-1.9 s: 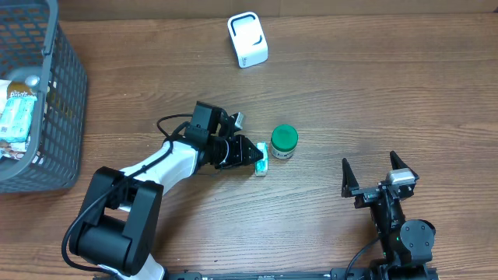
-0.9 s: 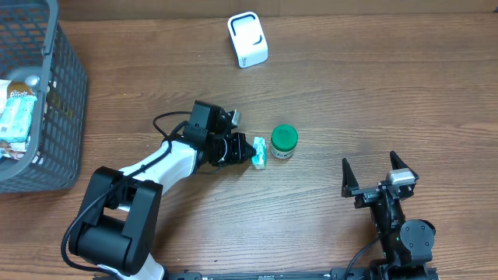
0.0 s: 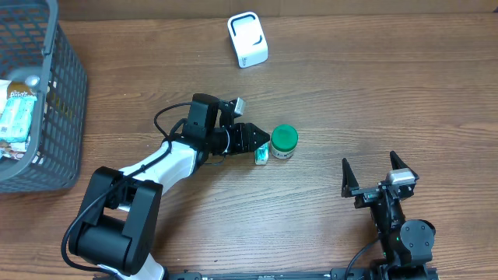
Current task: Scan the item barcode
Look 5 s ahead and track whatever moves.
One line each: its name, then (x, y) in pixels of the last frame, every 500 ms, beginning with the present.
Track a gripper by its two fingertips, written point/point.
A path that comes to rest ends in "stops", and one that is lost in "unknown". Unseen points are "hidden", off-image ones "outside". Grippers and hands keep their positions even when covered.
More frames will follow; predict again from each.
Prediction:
robot's left gripper: (257, 141)/(268, 138) (256, 141)/(271, 137) (249, 144)/(264, 140) (241, 142)/(241, 142) (242, 149)/(242, 149) (244, 152)/(244, 152) (250, 152)/(250, 152) (251, 152)/(251, 152) (255, 150)/(256, 150) (259, 149)/(260, 148) (238, 130)/(239, 130)

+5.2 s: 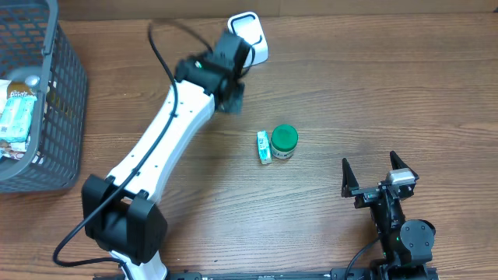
yellow bottle with silver cap: (48, 96) (48, 96) (48, 96) (48, 96) (48, 96) (48, 96) (48, 96) (48, 96) (42, 93) (31, 70) (61, 56)
robot's left gripper: (213, 95)/(221, 97) outside outside/(31, 11) outside (3, 96)/(28, 67) (20, 105)/(42, 77) (27, 103)/(44, 81) (38, 102)/(50, 87) (37, 100)/(46, 89) outside (4, 31)/(15, 20)

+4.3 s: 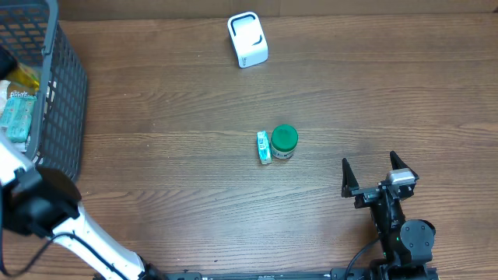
yellow bottle with silver cap: (21, 75) (51, 60) (82, 46) (147, 66) (206, 76) (258, 78) (299, 90) (318, 111) (323, 122) stops
robot's left gripper: (4, 73)/(13, 62) outside (60, 44)/(74, 35) (135, 64)/(149, 59) (212, 81)/(225, 81) (256, 73)/(269, 75) (292, 80)/(305, 80) (314, 105)/(326, 102) (317, 117)/(328, 114) (307, 117)/(341, 110) (312, 103)/(351, 99)

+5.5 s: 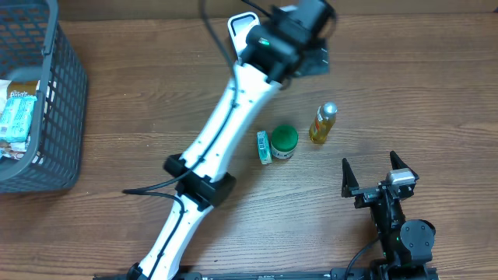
robot's left gripper: (269, 67)/(311, 58) (215, 50)/(255, 46) (184, 39)/(224, 33) (108, 69)/(154, 59) outside/(35, 69) outside outside/(8, 106) outside/(26, 120) (2, 117)/(44, 111) (3, 119)/(44, 116) (12, 123)/(44, 122)

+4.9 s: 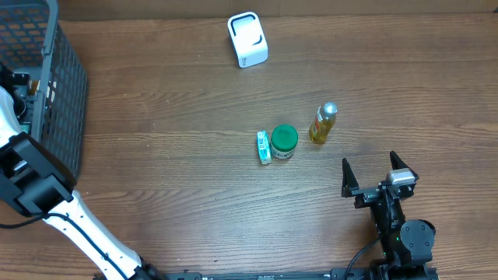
teal plastic pouch: (16, 118) (16, 118) (12, 91) hidden (67, 61) (156, 74) (226, 118) (230, 146) (226, 147) stops
robot's left gripper: (8, 122)/(48, 120) (24, 125)/(38, 125) outside/(4, 77) outside (73, 70)/(86, 66) (162, 83)/(177, 82) (224, 134)/(232, 134) (214, 146)/(235, 145) (218, 144)/(234, 141) (234, 148)/(241, 146) (233, 152)/(237, 151)

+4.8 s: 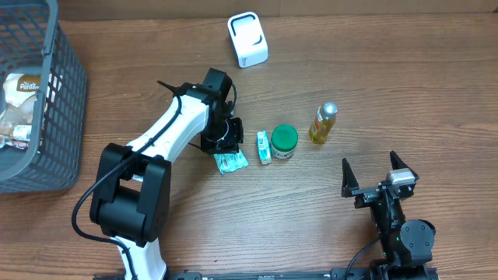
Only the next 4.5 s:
robot's left gripper: (236, 151)/(236, 151) (224, 156)/(236, 154) (223, 157)/(236, 157) (223, 156)/(235, 155) (224, 157)/(236, 157) (214, 165)/(230, 165) (215, 162)/(232, 162) (213, 161)/(225, 158) (212, 162)/(225, 158) (212, 167)/(226, 162)

